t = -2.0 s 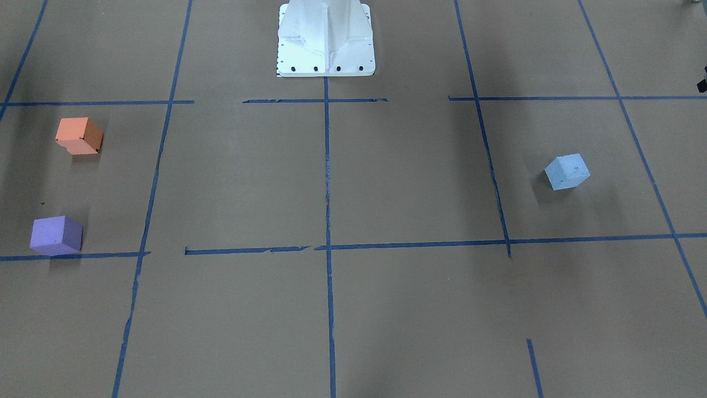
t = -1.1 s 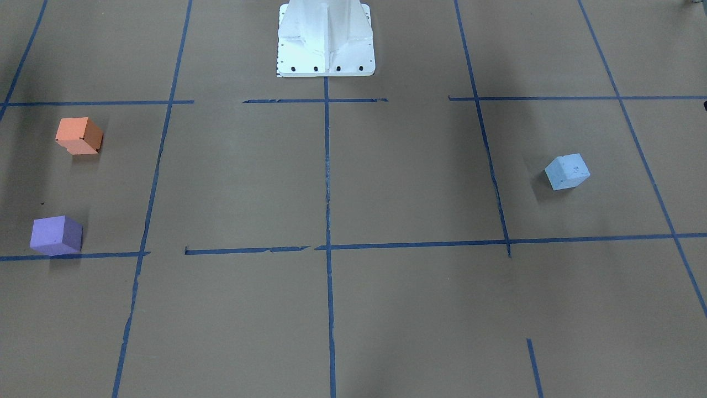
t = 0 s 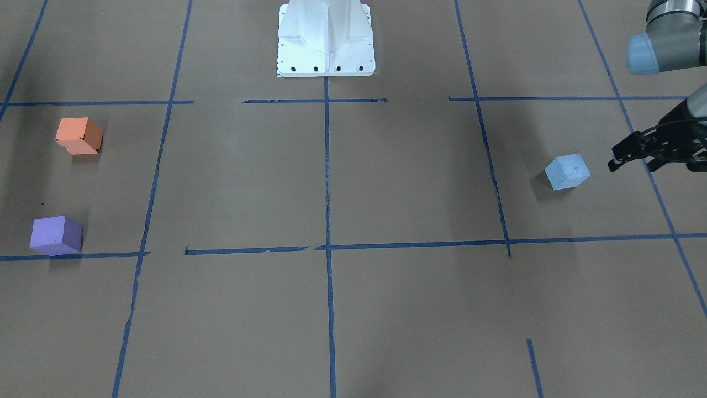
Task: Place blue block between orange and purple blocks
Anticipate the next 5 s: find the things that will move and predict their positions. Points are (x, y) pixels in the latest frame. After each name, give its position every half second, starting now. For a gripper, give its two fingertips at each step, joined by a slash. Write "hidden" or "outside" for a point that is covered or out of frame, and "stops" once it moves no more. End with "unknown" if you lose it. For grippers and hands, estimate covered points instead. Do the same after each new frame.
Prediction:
light blue block: (567, 171) (567, 171) (567, 171) (535, 176) (504, 180) (406, 179) (336, 178) (333, 177) stops
robot's left gripper: (624, 168)/(589, 169) (589, 167)/(557, 169) (579, 168)/(546, 171) (563, 171)/(542, 173) (494, 179)/(470, 176) (385, 172)/(361, 171) (336, 175)/(313, 175) (339, 176)/(316, 177) (353, 178)/(315, 180) (434, 168)/(392, 169) (565, 166)/(521, 160)

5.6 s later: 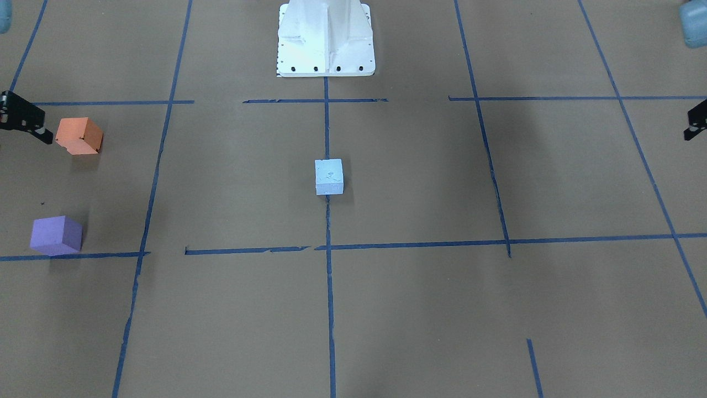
light blue block: (329, 177) (329, 177) (329, 177) (329, 177) (329, 177) (327, 179) (323, 182) (281, 188) (189, 197) (93, 188) (52, 180)
robot's left gripper: outside/(672, 137) outside outside stops
robot's right gripper: (48, 140)/outside (160, 148)/(113, 154) (271, 150)/(228, 153) (337, 168)/(297, 170) (354, 174)/(315, 176) (345, 171)/(308, 173) (340, 173)/(313, 175) (319, 188)/(295, 188) (224, 195)/(198, 198) (105, 185)/(77, 189) (69, 176)/(42, 178)

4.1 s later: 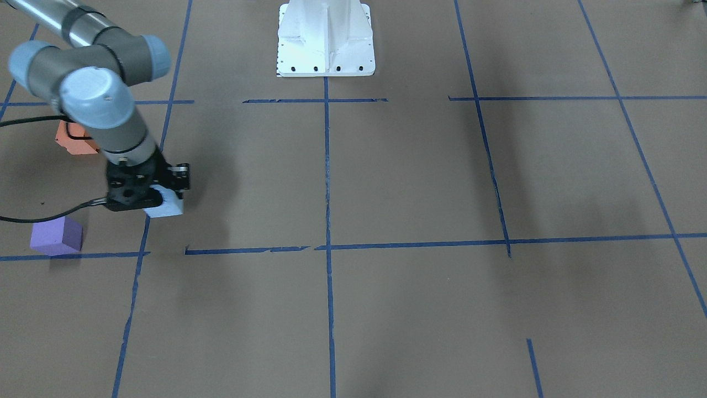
light blue block: (162, 199) (65, 184) (53, 179) (56, 177) (65, 176) (73, 176) stops
robot's right gripper: (185, 194)/(158, 197) (87, 181)/(59, 184) (70, 176)/(43, 178) (82, 175)/(56, 176) (90, 174)/(64, 175) (95, 173)/(63, 175) (77, 173)/(34, 178) outside outside outside outside

